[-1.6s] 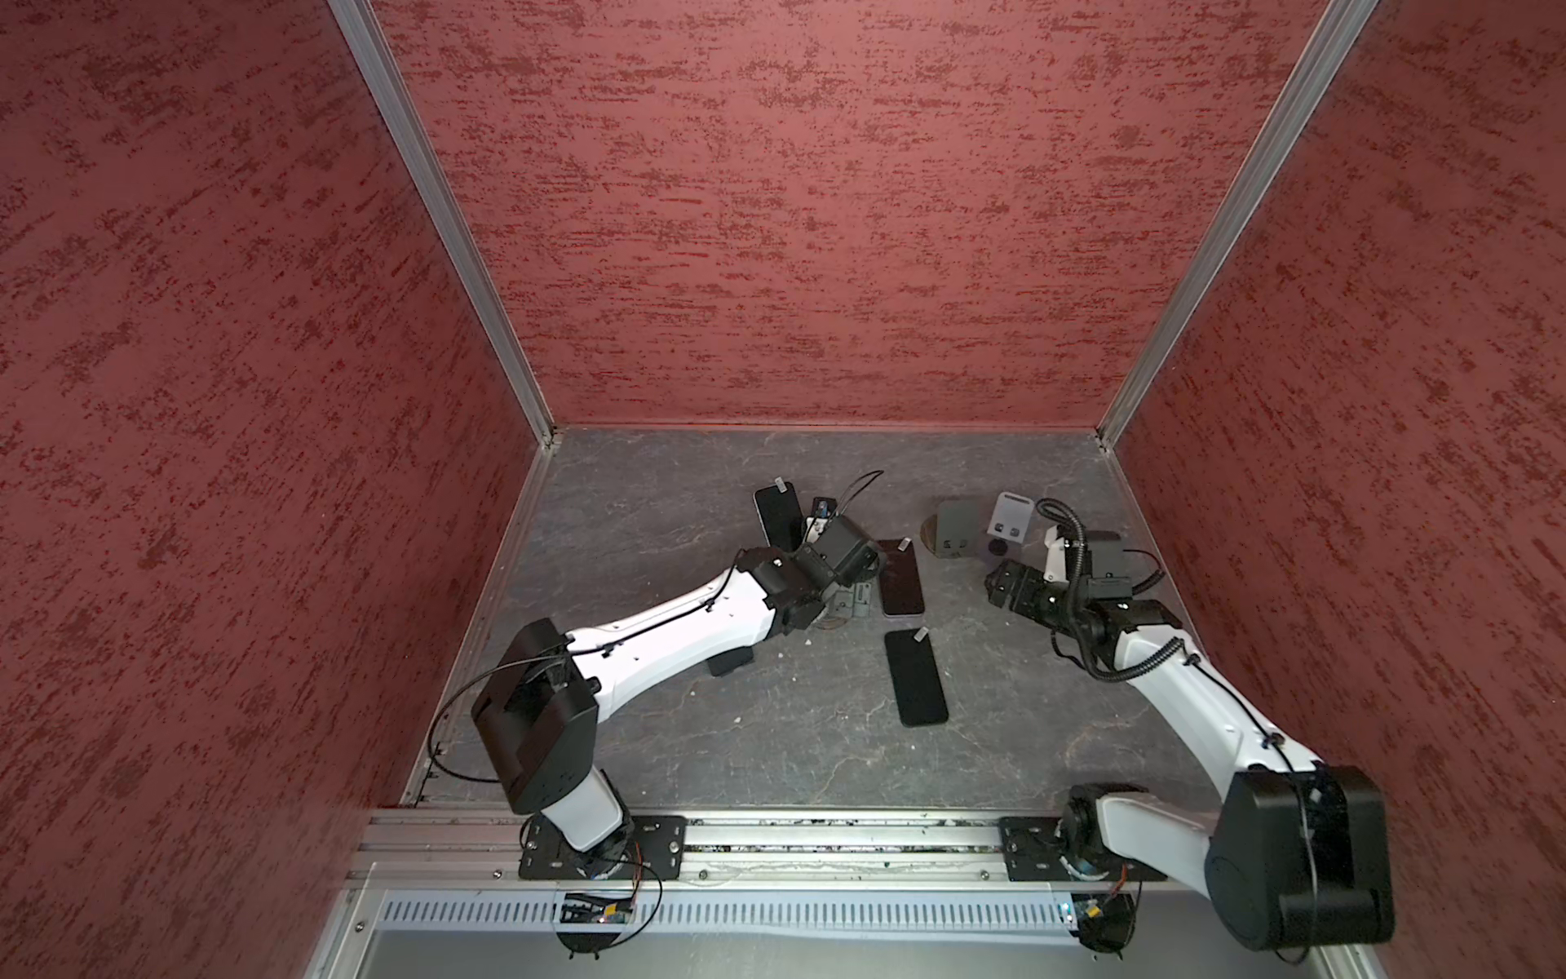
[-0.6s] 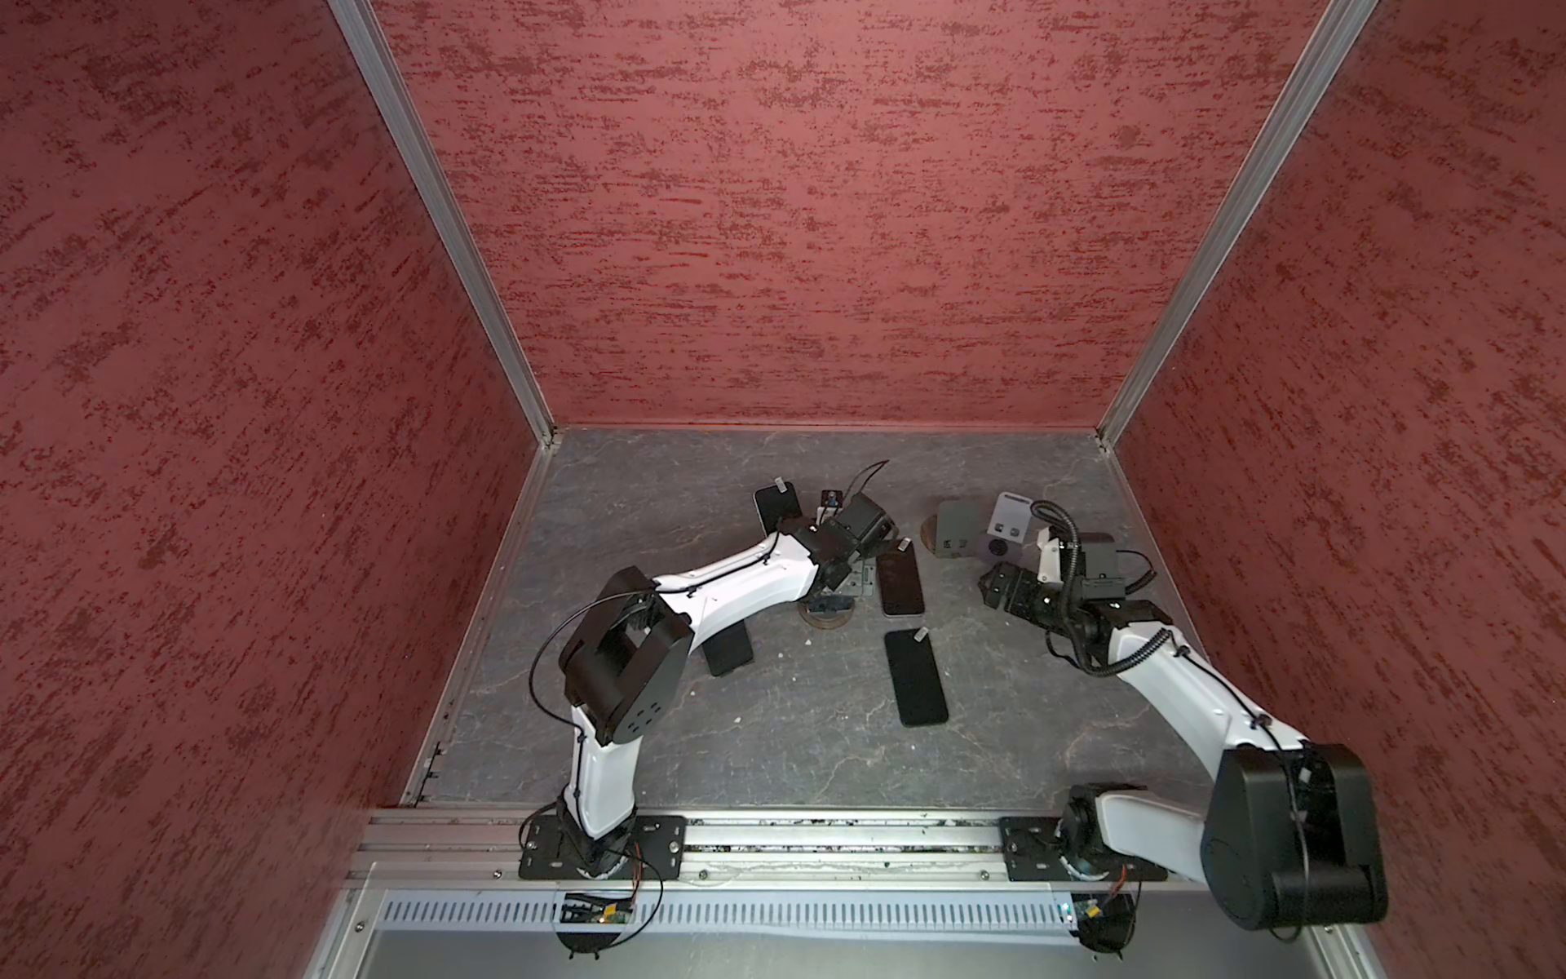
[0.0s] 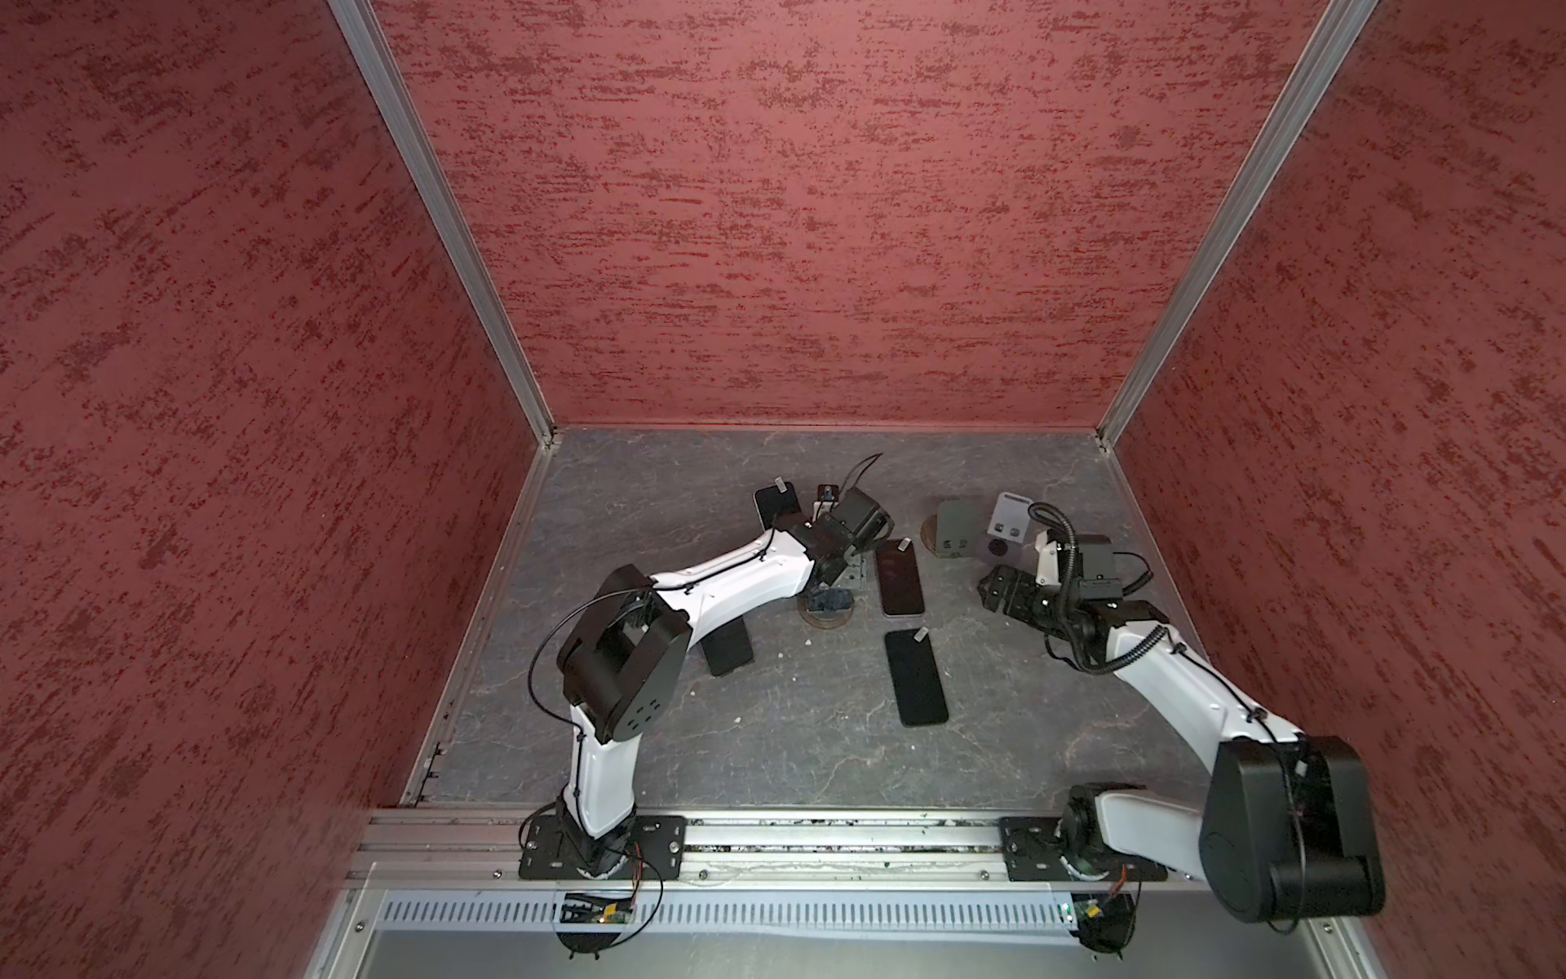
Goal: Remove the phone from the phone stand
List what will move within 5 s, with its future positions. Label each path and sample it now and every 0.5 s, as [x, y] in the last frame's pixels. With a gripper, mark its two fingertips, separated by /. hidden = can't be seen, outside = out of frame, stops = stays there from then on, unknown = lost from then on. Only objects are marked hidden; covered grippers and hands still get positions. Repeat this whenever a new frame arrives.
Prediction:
black phone: [830, 573] [830, 571] [834, 575] [844, 585] [855, 597] [866, 639] [869, 675] [859, 699] [853, 704] [861, 699] [867, 696]
left gripper: [803, 580]/[859, 583] [804, 582]/[857, 584] [809, 588]/[862, 591] [818, 600]/[873, 603] [828, 614]/[884, 617] [840, 653]/[897, 655] [841, 684]/[900, 687] [829, 702]/[889, 704] [821, 707]/[885, 705] [826, 704]/[892, 700] [831, 703]/[899, 698]

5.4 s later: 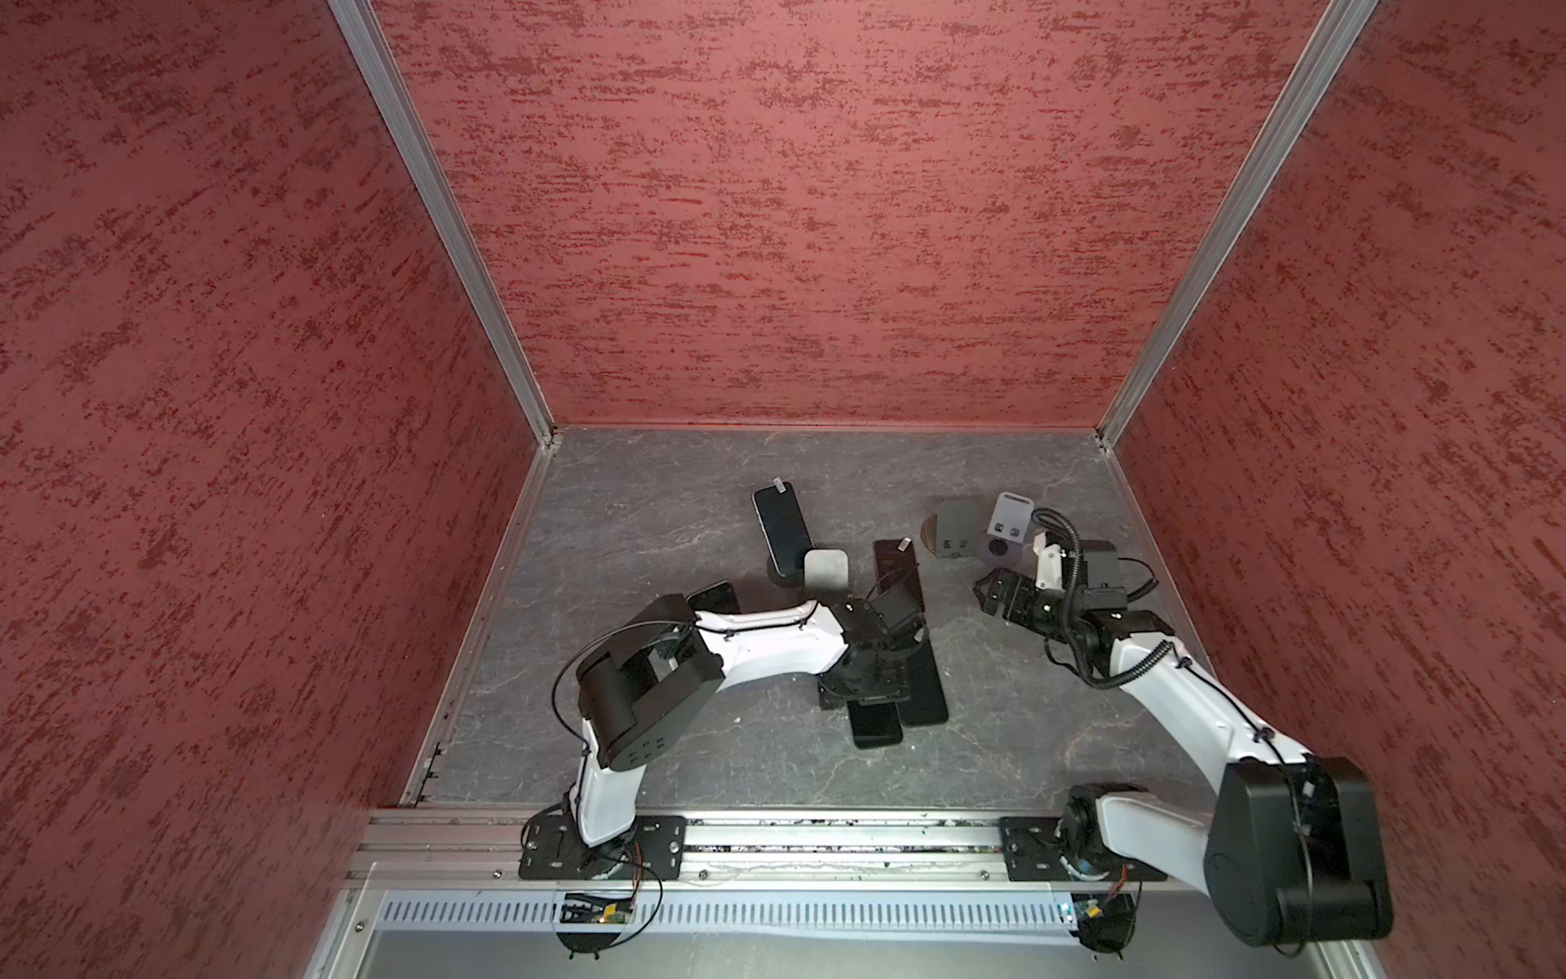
left gripper: [830, 702]/[903, 698] [820, 698]/[903, 695] [827, 698]/[908, 698] [790, 659]/[851, 655] [750, 638]/[805, 634] [717, 634]/[768, 629] [706, 639]/[758, 634] [692, 648]/[744, 643] [679, 657]/[730, 649] stops
right gripper: [984, 580]/[981, 607] [984, 580]/[981, 607] [984, 580]/[981, 607] [969, 568]/[967, 601] [899, 556]/[897, 592] [820, 553]/[822, 590] [804, 558]/[810, 595] [796, 564]/[805, 601] [793, 567]/[805, 603] [795, 572]/[805, 604] [813, 568]/[822, 601]

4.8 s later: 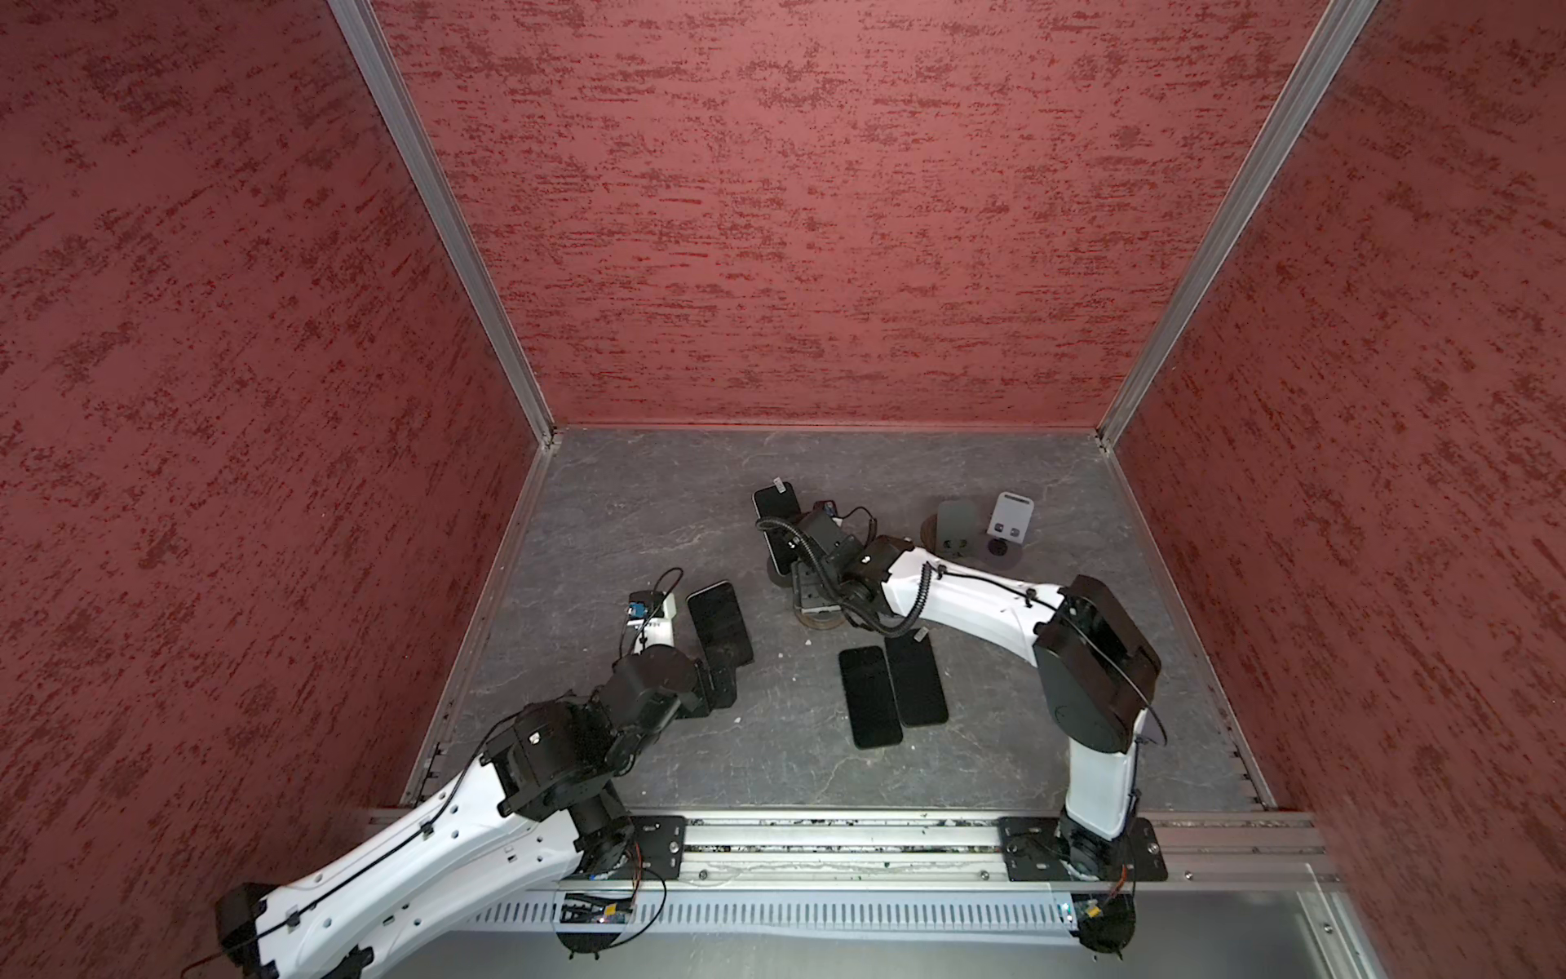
silver phone stand with round wooden base: [825, 587] [865, 583] [913, 582] [953, 592] [969, 597] stops
left gripper: [675, 658]/[727, 651] [687, 653]/[739, 647] [699, 648]/[751, 643] stops
right gripper: [795, 570]/[805, 602] [840, 564]/[847, 598] [893, 560]/[897, 596] [936, 570]/[936, 603] [952, 574]/[950, 606] [954, 567]/[951, 600] [956, 560]/[953, 594] [951, 552]/[949, 588] [932, 543]/[930, 585] [900, 550]/[899, 592] [860, 559]/[862, 600]

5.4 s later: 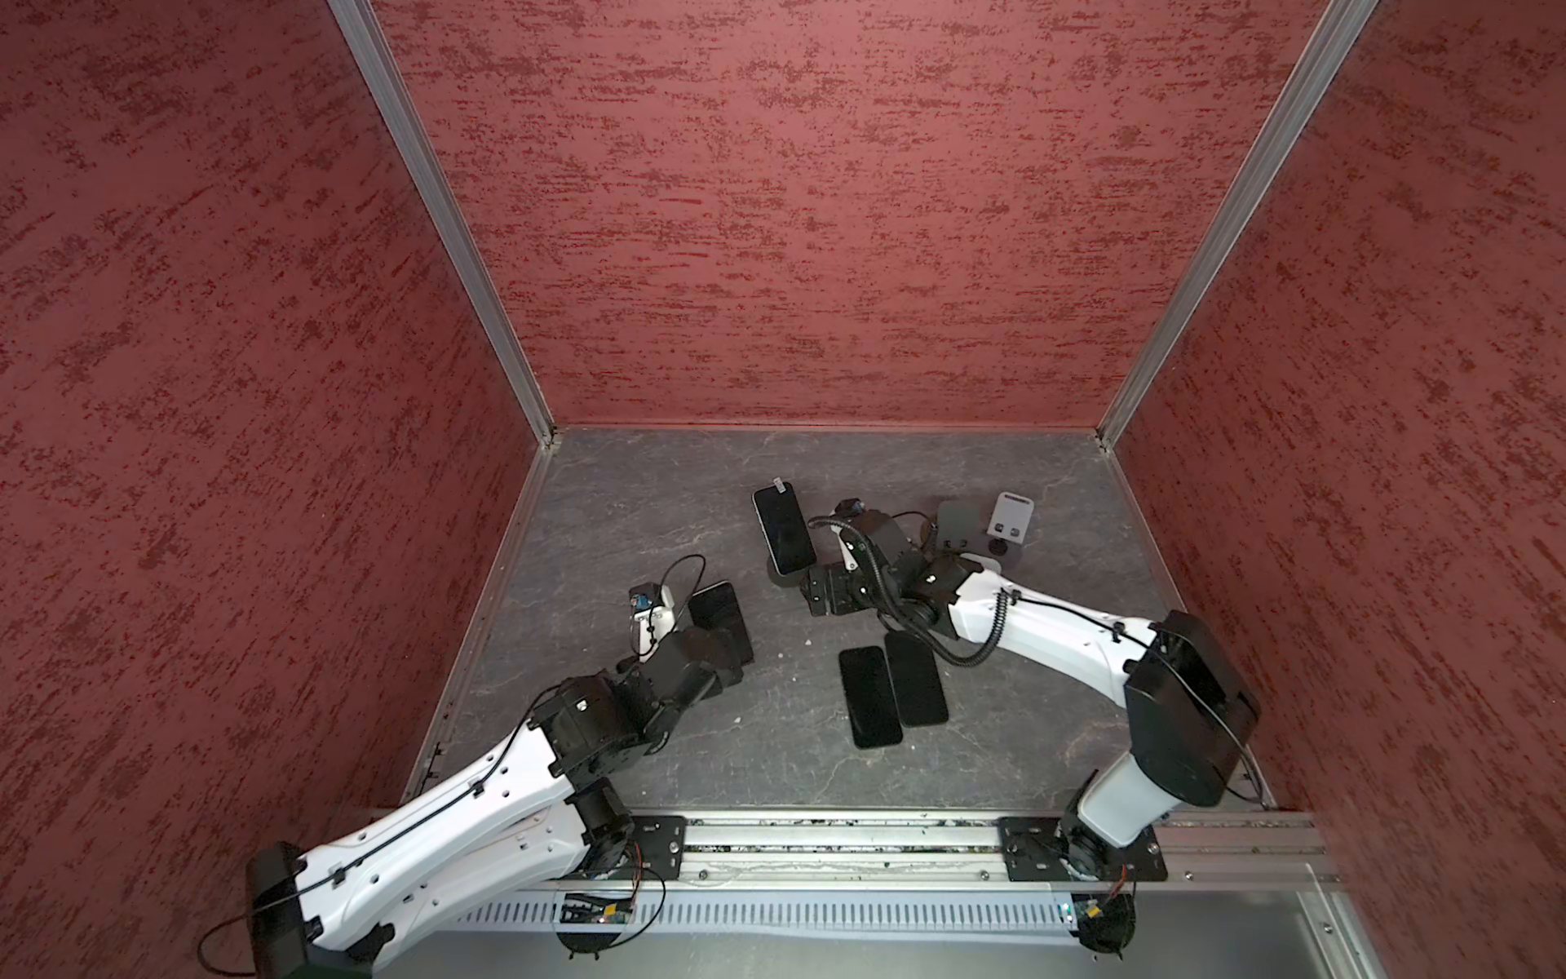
black phone with small white tag: [783, 526] [783, 526] [783, 526] [783, 526] [783, 526] [783, 526] [785, 523] [791, 512] [814, 519] [847, 531] [860, 545]
right gripper: [807, 573]/[815, 612] [770, 545]/[809, 553] [765, 539]/[812, 535] [765, 539]/[812, 534] [764, 540]/[810, 534] [763, 541]/[810, 534] [765, 538]/[811, 531] [771, 529]/[818, 521] [793, 534]/[839, 529] [827, 544]/[872, 539] [840, 557]/[884, 552]

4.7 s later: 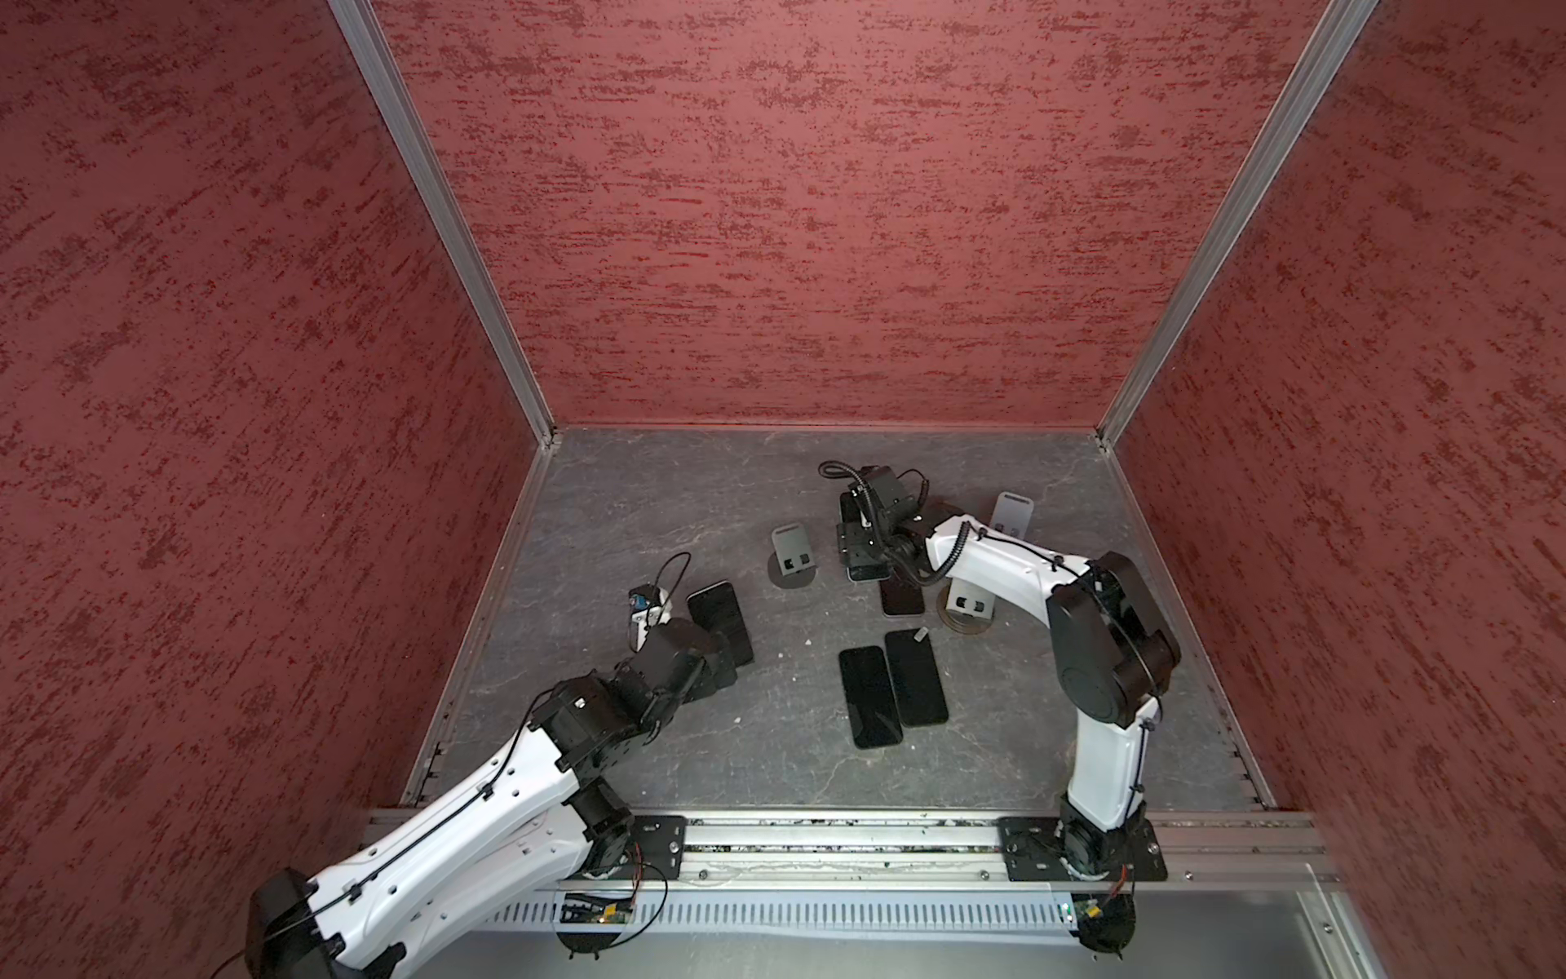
black phone with small white tag: [861, 536] [859, 551] [859, 566] [856, 573] stops
right gripper: [842, 548]/[886, 543] [839, 563]/[883, 558] [837, 578]/[883, 573] [833, 584]/[881, 579] [827, 586]/[878, 581] [823, 589]/[876, 584] [820, 590]/[876, 585] [816, 586]/[874, 581] [815, 585]/[874, 580] [815, 585]/[874, 580] [822, 560]/[876, 558]

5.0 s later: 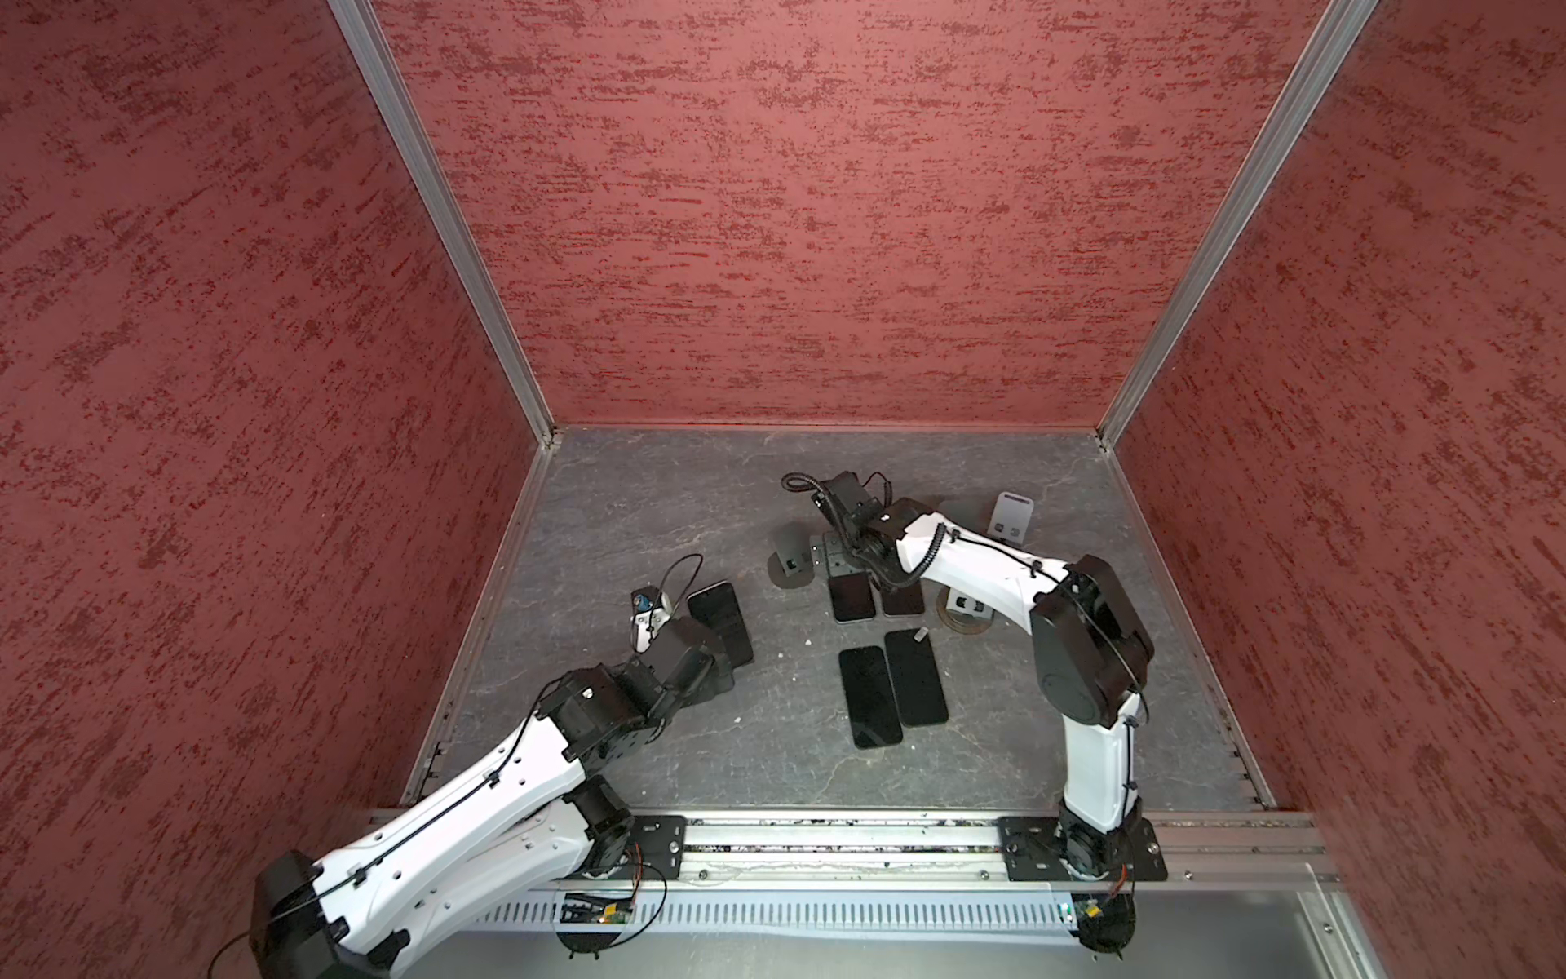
left gripper: [680, 658]/[729, 656] [692, 653]/[741, 653] [714, 636]/[761, 641] [747, 616]/[792, 629] [767, 606]/[808, 623] stops
right gripper: [822, 560]/[876, 558] [839, 568]/[883, 583] [859, 573]/[893, 592] [879, 573]/[903, 600] [890, 575]/[912, 605] stops

